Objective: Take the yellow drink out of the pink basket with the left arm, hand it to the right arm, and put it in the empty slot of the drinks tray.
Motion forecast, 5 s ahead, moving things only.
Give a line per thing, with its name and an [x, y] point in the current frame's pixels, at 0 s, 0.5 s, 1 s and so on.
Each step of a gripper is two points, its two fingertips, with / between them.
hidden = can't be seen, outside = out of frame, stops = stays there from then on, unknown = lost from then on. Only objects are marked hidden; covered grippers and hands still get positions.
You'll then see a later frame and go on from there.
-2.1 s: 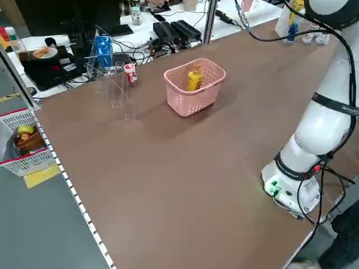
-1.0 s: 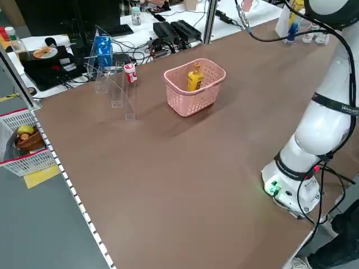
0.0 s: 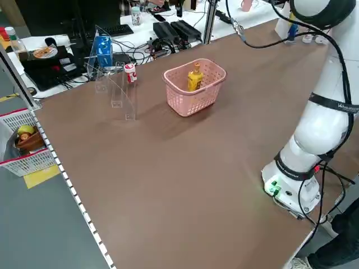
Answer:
black robot gripper: [179, 17]/[194, 9] [181, 26]/[194, 19] [183, 36]/[195, 28] [184, 44]/[196, 37] [186, 50]/[197, 42] [188, 56]/[198, 48] [189, 61]/[199, 52] [190, 65]/[199, 56] [191, 68]/[200, 59] [192, 70]/[201, 62] [193, 72]/[201, 63]

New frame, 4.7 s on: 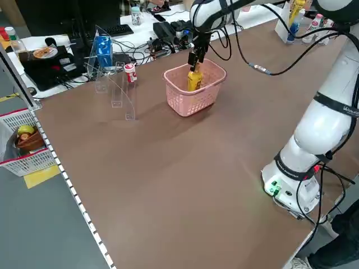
yellow drink bottle: [194, 83] [194, 83] [194, 83] [194, 83] [194, 83] [194, 83] [194, 82] [193, 81] [192, 79] [190, 73] [193, 65]
black robot gripper: [192, 71]/[201, 63] [193, 72]/[201, 64] [193, 72]/[201, 65] [193, 73]/[200, 66] [194, 72]/[199, 67] [194, 72]/[199, 66] [193, 71]/[198, 66] [193, 70]/[198, 65] [192, 67]/[197, 62] [191, 59]/[196, 54] [194, 51]/[198, 46]

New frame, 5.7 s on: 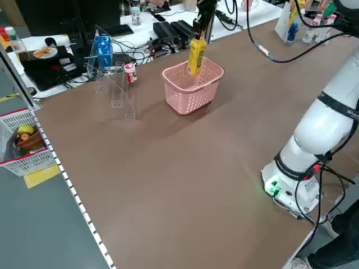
yellow drink bottle: [196, 55] [202, 47] [207, 39] [214, 30] [220, 21] [228, 24] [236, 26] [245, 28] [247, 33] [250, 38] [251, 41]
black robot gripper: [197, 39]/[201, 35] [202, 30]/[207, 27] [208, 21]/[213, 18] [214, 12]/[219, 9] [220, 3]/[225, 1] [229, 5]/[233, 3] [238, 8]/[242, 5] [247, 11]/[250, 7] [250, 17]/[254, 13] [253, 23]/[257, 20] [254, 27]/[258, 23]

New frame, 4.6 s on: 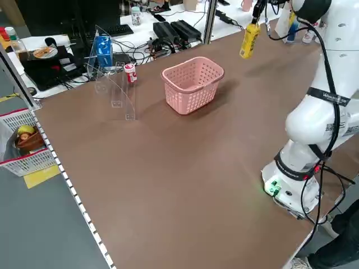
yellow drink bottle: [250, 39] [251, 42] [251, 44] [253, 47] [254, 48] [254, 52] [254, 55] stops
black robot gripper: [254, 24]/[257, 21] [255, 27]/[258, 24] [256, 30]/[259, 27] [257, 33]/[260, 29] [259, 35]/[261, 32] [259, 39]/[262, 36] [260, 43]/[262, 39] [259, 44]/[262, 40] [259, 45]/[262, 41] outside outside

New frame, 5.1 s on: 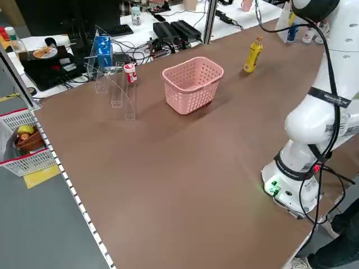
yellow drink bottle: [254, 55] [254, 55] [254, 55] [254, 55] [254, 55] [254, 55] [255, 52] [260, 44] [264, 37] hidden hidden
black robot gripper: outside outside outside outside [256, 39]/[265, 38] [257, 39]/[263, 39] [259, 36]/[264, 36] [264, 28]/[269, 28] [268, 21]/[273, 21] outside outside

